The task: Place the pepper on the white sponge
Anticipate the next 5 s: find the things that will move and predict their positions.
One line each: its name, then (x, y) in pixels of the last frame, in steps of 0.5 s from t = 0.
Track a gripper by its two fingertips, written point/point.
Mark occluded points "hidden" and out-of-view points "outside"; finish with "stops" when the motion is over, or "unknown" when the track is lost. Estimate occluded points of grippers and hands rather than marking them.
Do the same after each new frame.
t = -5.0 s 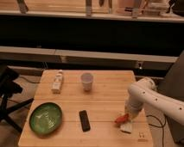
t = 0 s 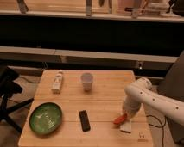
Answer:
red pepper: (120, 119) (120, 119) (120, 119) (119, 118) (119, 118) (119, 118) (118, 117) (118, 117) stops
robot's right gripper: (128, 118)/(125, 114) (127, 118)/(124, 114) (126, 118)/(123, 113) (125, 117)/(122, 113) (124, 116)/(120, 112) (122, 114)/(120, 111) stops

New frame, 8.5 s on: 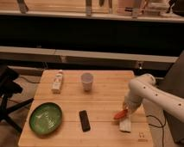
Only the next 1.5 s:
red pepper: (121, 114) (122, 115) (122, 116) (123, 118)
robot's right gripper: (127, 112)/(126, 110) (130, 114)/(126, 110) (133, 120)/(122, 106) (136, 122)/(122, 105)

